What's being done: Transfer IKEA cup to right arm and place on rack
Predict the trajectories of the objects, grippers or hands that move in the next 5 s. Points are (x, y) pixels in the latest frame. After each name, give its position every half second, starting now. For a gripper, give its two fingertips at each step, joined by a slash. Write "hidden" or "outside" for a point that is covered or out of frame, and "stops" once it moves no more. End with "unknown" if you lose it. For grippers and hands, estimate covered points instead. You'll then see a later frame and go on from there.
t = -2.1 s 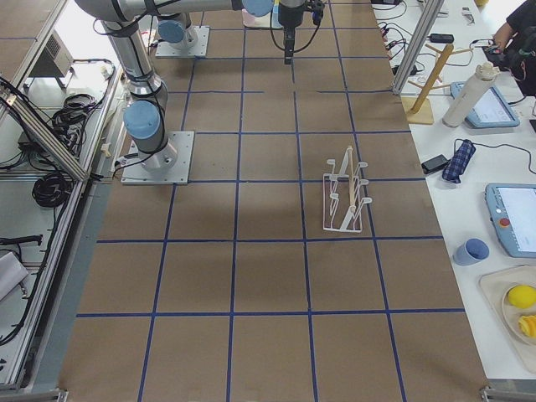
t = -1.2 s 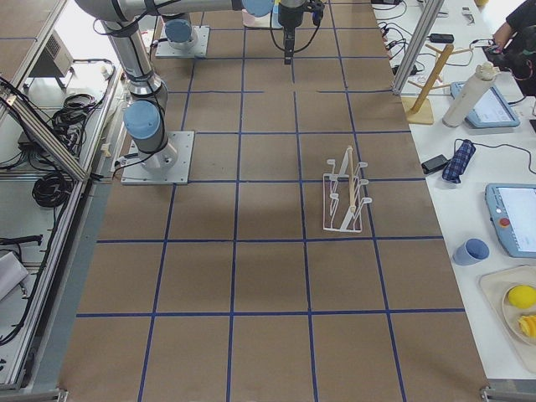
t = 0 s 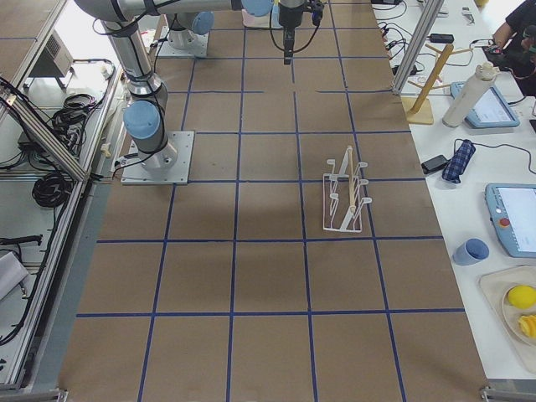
robot's left gripper: outside outside outside/(260, 1) (266, 0)/(260, 5) (264, 4)/(261, 7) (263, 2)/(263, 2) outside outside outside outside (270, 2)/(270, 2)
robot's right gripper: (287, 49)/(287, 65) (288, 49)/(287, 65) (287, 49)/(287, 65) (287, 49)/(287, 65) (287, 49)/(287, 65) (287, 48)/(287, 65) (288, 48)/(289, 64) (290, 50)/(292, 68) (288, 56)/(291, 78) (285, 55)/(286, 82) (284, 39)/(279, 68)

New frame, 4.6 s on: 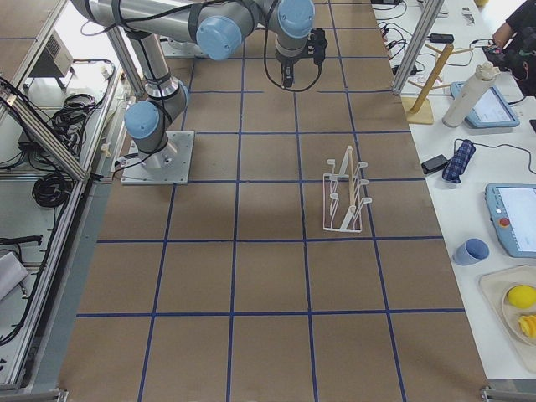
robot's left gripper: outside (270, 2)/(270, 2) (266, 7)/(266, 7) (266, 13)/(266, 12) (268, 16)/(268, 15) (268, 21)/(268, 20) (264, 21)/(264, 20) stops
robot's right gripper: (285, 54)/(285, 82) (284, 36)/(278, 66) (284, 17)/(273, 45) (281, 14)/(270, 41) (274, 9)/(263, 36) (270, 3)/(260, 31) (269, 2)/(259, 30) (268, 3)/(259, 28) (267, 2)/(258, 25) (265, 1)/(258, 21) outside/(257, 20)

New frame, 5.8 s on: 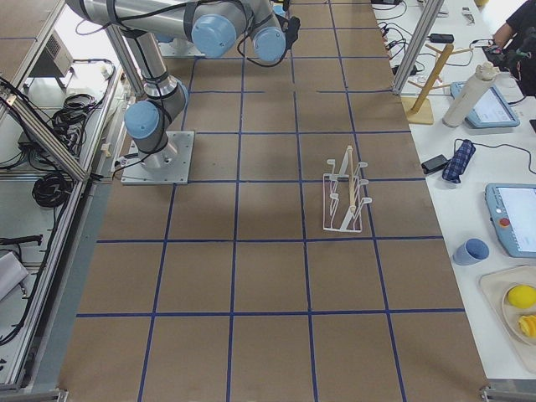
grey IKEA cup: hidden hidden (263, 46) (283, 90) (305, 125) (326, 159) (327, 164) (328, 168) stops
robot's left gripper: (262, 22)/(263, 13) (264, 19)/(265, 8) (280, 12)/outside (292, 14)/outside (290, 19)/(295, 12) outside outside outside outside outside outside
robot's right gripper: outside/(258, 19) outside/(263, 17) (271, 21)/(265, 42) (286, 76)/(283, 95) (311, 123)/(310, 140) (328, 148)/(330, 163) (332, 154)/(334, 169) (329, 132)/(333, 152) (310, 81)/(316, 99) (289, 47)/(294, 64) (285, 44)/(290, 60)

